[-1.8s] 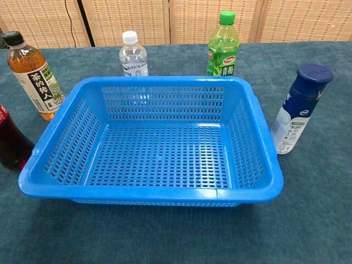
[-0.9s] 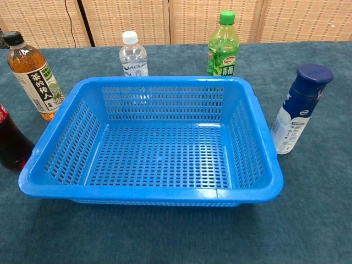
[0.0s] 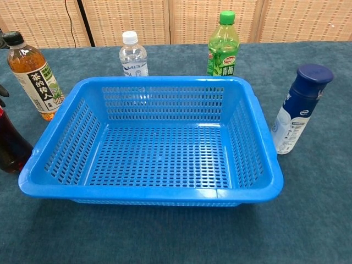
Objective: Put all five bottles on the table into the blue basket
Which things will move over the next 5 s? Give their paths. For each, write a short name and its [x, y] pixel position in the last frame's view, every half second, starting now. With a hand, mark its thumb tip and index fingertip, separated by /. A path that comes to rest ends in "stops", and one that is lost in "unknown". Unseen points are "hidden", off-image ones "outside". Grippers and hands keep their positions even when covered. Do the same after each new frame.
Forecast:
cola bottle with red cap: [5, 136] [2, 92] [51, 62] [92, 92] [85, 120] [83, 131] stops
blue and white yogurt bottle: [299, 108] [299, 108] [299, 108] [299, 108] [299, 108] [299, 108] [299, 108] [299, 108] [299, 108] [296, 106] [311, 63]
left robot hand: [0, 124]/[8, 95] outside [43, 37]/[78, 26] [107, 98]/[130, 85] [49, 98]/[91, 29] outside outside outside outside outside outside
right robot hand: outside outside outside outside outside outside outside [342, 124]/[321, 69] [320, 118]/[304, 68] [298, 107]/[293, 68] [316, 61]/[319, 25]

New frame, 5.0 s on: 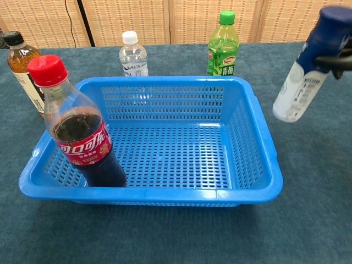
blue and white yogurt bottle: [311, 63] [290, 12] [235, 84] [232, 124] [231, 152] [233, 155] stops
green tea bottle with green cap: [222, 57] [222, 57] [222, 57] [222, 57] [222, 57] [222, 57] [222, 57] [222, 57] [223, 47] [230, 27] [237, 36]
right robot hand: [316, 61]/[319, 25] [297, 0]/[300, 0] [235, 88]/[231, 30] [255, 134]/[224, 50] [278, 134]/[240, 44] [289, 67]/[278, 6] [248, 65]/[246, 25] [214, 65]/[222, 34] [205, 47]/[217, 23] [214, 18]/[223, 7] [220, 27]/[223, 15]

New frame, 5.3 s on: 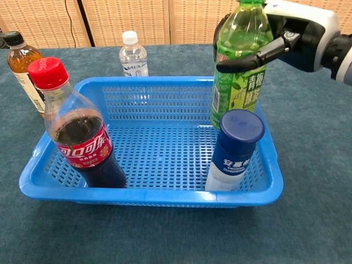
green tea bottle with green cap: [240, 67] [224, 117] [212, 121] stops
amber tea bottle with black cap: [36, 79] [36, 79] [36, 79] [36, 79] [36, 79] [36, 79] [37, 76] [41, 55] [39, 17] [77, 40] [111, 86]
left robot hand: outside outside outside outside outside outside [46, 92]/[49, 51] [49, 69]/[56, 45] [49, 27]/[56, 5] [88, 57]/[102, 27] [114, 94]/[140, 53]
right robot hand: [217, 67]/[215, 37] [230, 108]/[202, 59] [252, 78]/[234, 15] [262, 37]/[266, 0] [283, 36]/[288, 1] [345, 52]/[351, 5] outside outside outside outside outside

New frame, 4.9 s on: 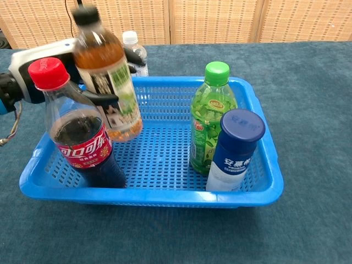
cola bottle with red cap: [82, 133] [78, 132] stops
green tea bottle with green cap: [212, 121] [200, 126] stops
amber tea bottle with black cap: [108, 79] [123, 113] [127, 111] stops
clear water bottle with white cap: [135, 67] [135, 67] [135, 67] [135, 67] [135, 67] [135, 67] [140, 56] [130, 20] [67, 29] [85, 55] [91, 94]
left robot hand: [118, 99]/[145, 64] [100, 74]/[122, 8] [58, 34]/[58, 8] [90, 58]/[91, 17] [117, 69]/[120, 34] [135, 76]/[136, 45] [141, 64]/[141, 38] [129, 23]/[127, 0] [61, 37]/[63, 5] [79, 67]/[88, 31] [81, 85]/[98, 29]

